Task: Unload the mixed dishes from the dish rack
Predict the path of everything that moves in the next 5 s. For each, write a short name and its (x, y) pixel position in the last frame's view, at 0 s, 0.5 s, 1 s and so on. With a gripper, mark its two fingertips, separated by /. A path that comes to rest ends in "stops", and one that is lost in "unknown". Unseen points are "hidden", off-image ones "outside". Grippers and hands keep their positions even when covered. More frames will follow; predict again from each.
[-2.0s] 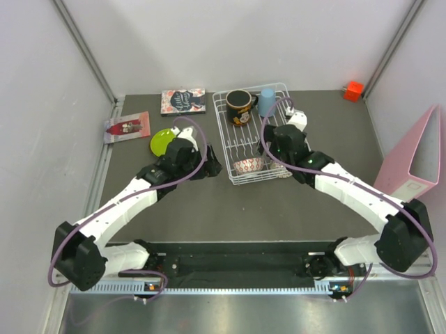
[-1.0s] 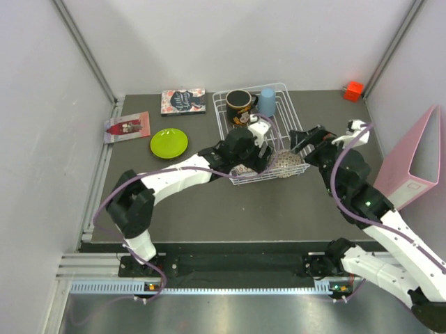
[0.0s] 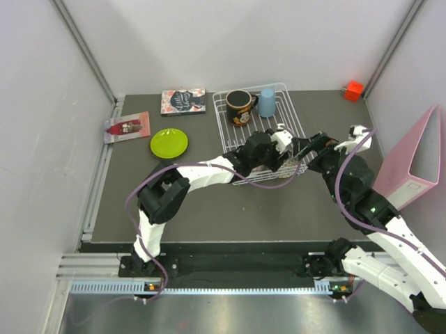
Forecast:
brown patterned bowl: (285, 164) (285, 164) (283, 164) (280, 163) (279, 161) (279, 161) (278, 160) (283, 142) (272, 95) (262, 141) (260, 146)
robot's left gripper: (274, 147)/(285, 160) (276, 152)/(279, 156) (275, 151)/(278, 155) (269, 147)/(273, 152) (265, 144)/(271, 150) (267, 147)/(268, 148) (267, 146)/(267, 146) (274, 128)/(274, 128) (253, 89)/(253, 89) (251, 143)/(251, 143) (247, 146)/(247, 146)
robot's right gripper: (295, 137)/(317, 146) (293, 140)/(315, 148) (292, 141)/(315, 149) (292, 142)/(314, 150) (292, 142)/(314, 150) (297, 140)/(318, 148) (299, 139)/(320, 146) (314, 132)/(335, 140) (323, 115)/(350, 128) (286, 114)/(314, 121) (271, 131)/(293, 132)

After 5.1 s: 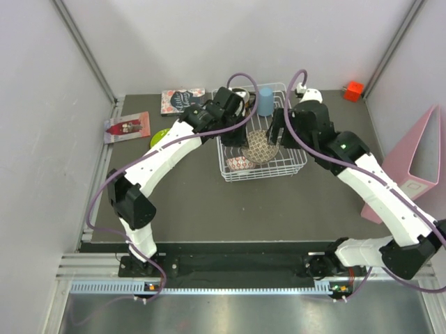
brown patterned bowl: (260, 147) (257, 150) (257, 150) (293, 132) (334, 109) (326, 116) (321, 119) stops
robot's left gripper: (247, 147)/(247, 147) (245, 149)/(245, 149) (244, 149)/(245, 149) (214, 125)/(241, 125) (188, 150)/(212, 142) (188, 160)/(211, 152) (193, 164)/(216, 157) (194, 166)/(217, 159) (193, 157)/(217, 153) (235, 152)/(252, 165) (231, 151)/(244, 165)
robot's right gripper: (268, 133)/(290, 135) (271, 147)/(278, 147) (274, 149)/(274, 149) (312, 127)/(312, 127) (347, 119)/(347, 119) (339, 123)/(339, 123) (331, 129)/(331, 129) (323, 123)/(335, 134) (318, 91)/(331, 105) (284, 131)/(299, 134) (286, 145)/(301, 146)

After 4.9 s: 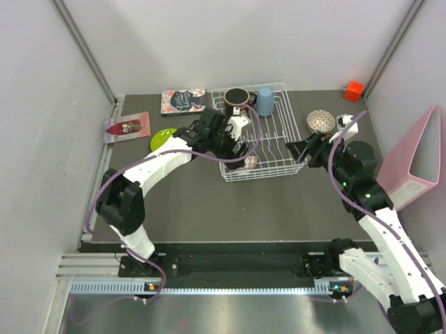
red-patterned bowl with blue interior: (242, 164) (241, 163) (240, 163) (239, 162) (238, 161) (238, 161) (242, 144) (248, 141) stops
robot's left gripper: (230, 151)/(244, 165) (238, 157)/(243, 165) (243, 159)/(245, 162) (245, 159)/(246, 161) (244, 156)/(245, 157) (244, 154)/(245, 155) (253, 130)/(253, 130) (252, 141)/(252, 141) (241, 133)/(251, 149) (237, 131)/(249, 145) (202, 105)/(218, 95)
robot's right gripper: (287, 143)/(302, 144) (284, 148)/(299, 150) (282, 150)/(296, 151) (282, 152)/(296, 154) (282, 153)/(296, 155) (282, 154)/(296, 156) (292, 139)/(305, 144) (291, 140)/(305, 146) (289, 143)/(304, 149) (289, 148)/(303, 154) (289, 150)/(303, 155)

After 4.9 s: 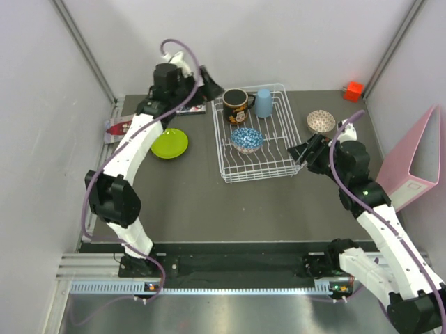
red-patterned bowl with blue interior: (247, 140) (247, 140) (247, 140) (246, 140) (246, 140) (245, 140) (247, 139) (264, 133) (265, 141) (271, 142) (279, 138)
robot's left gripper: (206, 98)/(225, 91) (206, 124)/(225, 112) (196, 126)/(210, 111) (221, 135)/(234, 129) (225, 142)/(233, 138) (233, 145)/(234, 144) (234, 143)/(235, 143) (247, 132)/(247, 132) (250, 139)/(250, 139) (254, 141)/(255, 141) (238, 134)/(263, 133)
robot's right gripper: (289, 149)/(303, 155) (290, 151)/(304, 157) (290, 151)/(304, 157) (289, 152)/(303, 158) (288, 154)/(303, 160) (288, 156)/(302, 162) (288, 156)/(304, 162) (285, 134)/(304, 140) (272, 143)/(290, 147) (280, 146)/(280, 146) (291, 140)/(292, 140)

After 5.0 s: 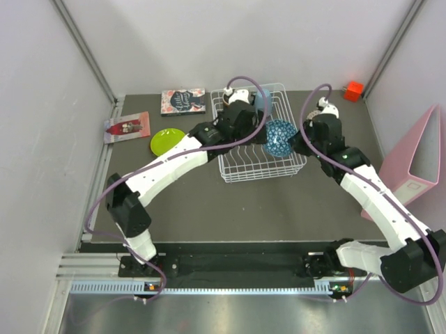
red-patterned bowl with blue interior: (279, 138) (336, 104) (328, 98) (325, 107) (321, 118) (321, 120) stops
robot's left gripper: (238, 134)/(263, 133) (193, 138)/(215, 128) (193, 147)/(216, 139) (194, 154)/(217, 146) (196, 158)/(219, 151) (197, 160)/(219, 152) (198, 160)/(220, 153) (199, 162)/(222, 155) (202, 136)/(225, 128) (210, 132)/(231, 123) (201, 171)/(222, 163)
robot's right gripper: (292, 140)/(292, 140) (340, 114)/(340, 114) (335, 111)/(336, 111) (333, 116)/(334, 116) (328, 128)/(329, 128) (323, 122)/(330, 128) (324, 119)/(334, 127) (328, 115)/(338, 124) (320, 86)/(331, 96) (266, 106)/(285, 110) (254, 90)/(277, 92)

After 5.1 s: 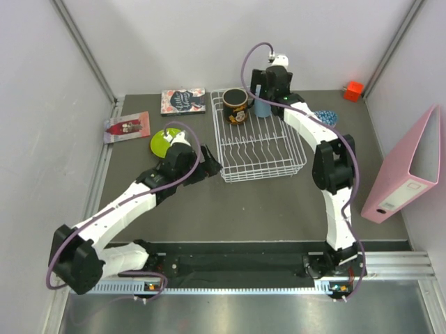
light blue cup: (263, 103) (263, 103) (265, 103) (267, 105) (273, 110) (262, 139) (240, 159) (227, 161) (222, 160) hidden (130, 161)
robot's left gripper: (201, 175)/(221, 166) (200, 185)/(220, 177) (201, 186)/(221, 178) (203, 187)/(222, 179) (202, 182)/(221, 174) (208, 167)/(221, 161) (228, 167)/(232, 165) (227, 168)/(228, 168) (214, 154)/(215, 154) (147, 147)/(147, 146) (139, 159)/(139, 159)
robot's right gripper: (252, 90)/(274, 91) (250, 97)/(271, 98) (258, 97)/(275, 99) (261, 97)/(274, 99) (264, 87)/(279, 90) (267, 135)/(273, 140) (241, 153)/(243, 156) (236, 154)/(238, 156) (236, 148)/(246, 152) (248, 156)/(271, 158) (251, 166)/(274, 166)

